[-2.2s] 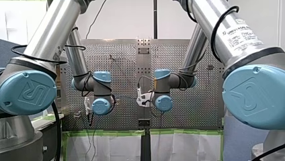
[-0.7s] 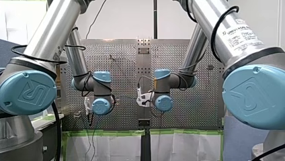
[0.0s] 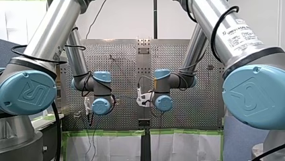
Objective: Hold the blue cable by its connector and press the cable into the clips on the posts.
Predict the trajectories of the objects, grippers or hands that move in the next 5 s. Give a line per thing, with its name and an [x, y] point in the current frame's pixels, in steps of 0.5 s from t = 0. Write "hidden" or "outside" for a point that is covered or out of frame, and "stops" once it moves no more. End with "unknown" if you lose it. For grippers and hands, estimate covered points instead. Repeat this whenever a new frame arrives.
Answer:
blue cable: [107, 111] [107, 111] [107, 111] [107, 111] [107, 111] [106, 114] [106, 117] [106, 118] [106, 119] [106, 116] [105, 111]
robot's left gripper: [112, 98] [112, 98] [112, 98] [112, 98] [112, 98] [110, 100] [108, 106] [108, 106] [108, 106] [102, 101] [105, 90]
robot's right gripper: [152, 95] [152, 95] [152, 95] [152, 95] [152, 95] [152, 95] [152, 95] [155, 104] [157, 112] [153, 103] [146, 84]

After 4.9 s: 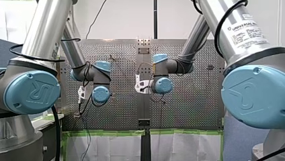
blue cable: [106, 112] [103, 109] [100, 107] [97, 104] stops
robot's left gripper: [104, 93] [106, 79] [105, 67] [101, 57] [99, 55] [100, 57] [100, 58] [102, 58] stops
robot's right gripper: [148, 87] [144, 77] [140, 70] [139, 65] [138, 60] [137, 56] [138, 57] [137, 58] stops

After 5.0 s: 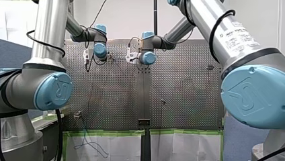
robot's left gripper: [104, 57] [102, 57] [102, 59] [101, 61] [104, 61] [102, 60] [105, 56] [108, 55] [108, 55] [111, 54] [113, 52]
robot's right gripper: [137, 59] [141, 59] [142, 60] [142, 61] stops

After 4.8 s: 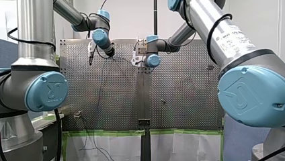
blue cable: [102, 104] [102, 104] [102, 104] [102, 104] [102, 104] [102, 104] [102, 103] [102, 100] [102, 97] [104, 95] [105, 93]
robot's left gripper: [113, 52] [118, 54] [118, 59] [119, 58] [118, 57] [119, 57] [121, 57] [129, 67] [130, 73] [137, 81] [142, 89]
robot's right gripper: [142, 63] [142, 63] [142, 63] [143, 63] [143, 64] [143, 65] [144, 67] [149, 77] [159, 87] [162, 86] [167, 90]

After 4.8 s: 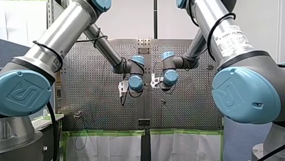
blue cable: [105, 93] [106, 93] [107, 93] [109, 93] [110, 93] [111, 93] stops
robot's left gripper: [140, 88] [144, 91] [148, 99] [153, 101] [152, 106] [155, 104] [156, 105] [157, 105] [159, 105] [158, 103] [158, 103]
robot's right gripper: [165, 88] [169, 93] [173, 100] [173, 100] [174, 102] [178, 103] [179, 101] [183, 103] stops

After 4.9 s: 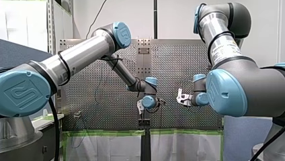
robot's left gripper: [158, 103] [160, 106] [162, 109] [161, 103] [162, 101] [161, 104] [158, 103] [158, 106] [158, 101] [156, 99] [155, 100]

